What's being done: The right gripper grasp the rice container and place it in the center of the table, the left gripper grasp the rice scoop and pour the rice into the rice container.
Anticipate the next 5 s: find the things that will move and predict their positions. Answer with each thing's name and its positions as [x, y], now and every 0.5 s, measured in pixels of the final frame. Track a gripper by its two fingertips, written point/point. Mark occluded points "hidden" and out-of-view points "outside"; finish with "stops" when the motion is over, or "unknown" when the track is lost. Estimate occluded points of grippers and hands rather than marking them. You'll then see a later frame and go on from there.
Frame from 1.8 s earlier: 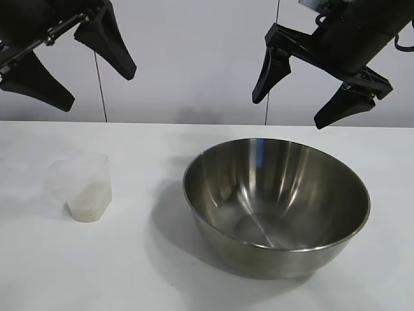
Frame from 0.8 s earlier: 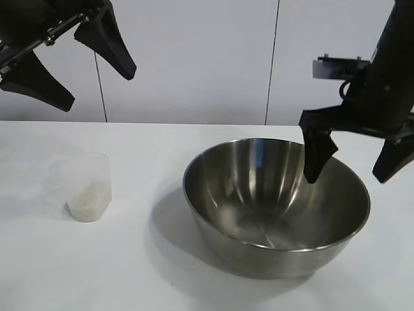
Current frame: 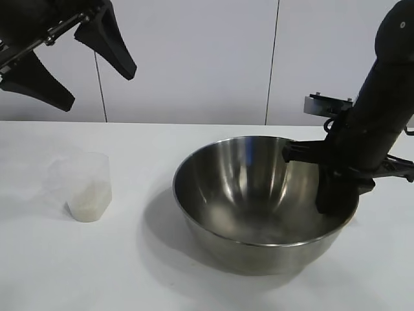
steel bowl: [266, 203] [236, 196] [207, 189] [191, 189] stops
robot's left gripper: [80, 105]/[118, 86] [80, 105]/[118, 86] [80, 105]/[118, 86] [80, 105]/[118, 86] [80, 105]/[118, 86] [80, 105]/[118, 86] [71, 115]/[110, 99] outside outside/[16, 61] outside/[11, 172] [3, 202]/[38, 217]
robot's right gripper: [331, 220]/[334, 220] [309, 208]/[310, 208] [282, 179]/[283, 179] [256, 195]/[256, 195] [241, 193]/[273, 197] [279, 102]/[320, 116] [284, 96]/[326, 111] [288, 101]/[330, 114] [291, 102]/[334, 114] stops

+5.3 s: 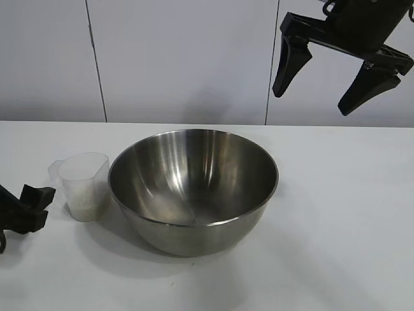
clear plastic rice scoop: [83, 185] [84, 185] [88, 184] [91, 183] [94, 183] [98, 182] [102, 179] [96, 177] [94, 173] [101, 175] [105, 175]
robot's left gripper: [15, 191]/[49, 204] [21, 203]/[54, 216] [34, 181]/[66, 193] [37, 177]/[69, 188] [44, 197]/[75, 208] [51, 184]/[82, 193] [56, 171]/[86, 176] [71, 168]/[83, 170] [85, 164]/[85, 165] [90, 185]/[90, 186] [87, 189]/[88, 189]

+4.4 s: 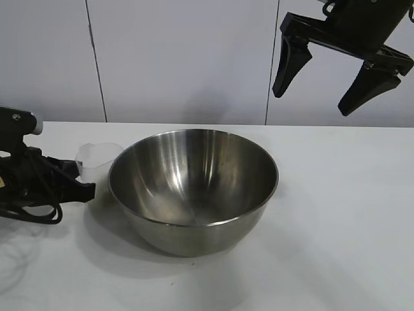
clear plastic rice scoop: [100, 175] [104, 175] [108, 175] [111, 175] [113, 174] [115, 174] [116, 174] [116, 173] [112, 171] [112, 169] [112, 138]
robot's left gripper: [88, 178]/[88, 178] [93, 190]/[93, 190] [70, 181]/[92, 187] [71, 161]/[95, 168] [82, 177]/[104, 186] [80, 174]/[102, 182] [84, 166]/[106, 174] [80, 167]/[103, 172] [85, 168]/[100, 171] [102, 162]/[104, 163] [106, 141]/[107, 141]

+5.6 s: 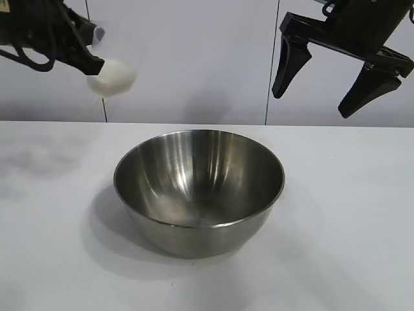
clear plastic rice scoop: [116, 63] [164, 87] [172, 100] [181, 126] [186, 126] [194, 136] [197, 126] [195, 124] [198, 115] [212, 83] [147, 61]
robot's left gripper: [105, 45]/[106, 45] [165, 59]/[165, 59] [186, 69]/[186, 70] [210, 95]/[210, 96] [219, 89]/[219, 89] [231, 114]/[230, 114] [236, 101]/[235, 101] [227, 100]/[227, 100] [223, 91]/[223, 91] [238, 24]/[239, 25] outside

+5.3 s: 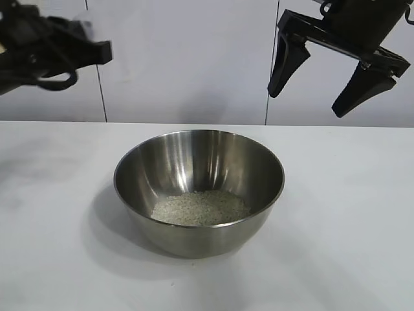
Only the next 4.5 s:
clear plastic rice scoop: [110, 49] [74, 129] [76, 160] [87, 170] [94, 174] stops
robot's left gripper: [93, 40]/[94, 40] [52, 127]/[52, 127] [63, 155]/[63, 155] [66, 174]/[73, 176] [50, 187]/[74, 195] [0, 138]/[33, 143] outside/[5, 74] [25, 59]/[61, 39] [79, 100]/[114, 80] [87, 97]/[121, 78]
robot's right gripper: [287, 102]/[328, 115] [285, 99]/[326, 112] [285, 98]/[325, 111] [284, 97]/[324, 109] [284, 97]/[324, 109] [284, 97]/[324, 109] [284, 97]/[324, 109] [278, 94]/[318, 108] [268, 88]/[306, 106] [267, 88]/[306, 106]

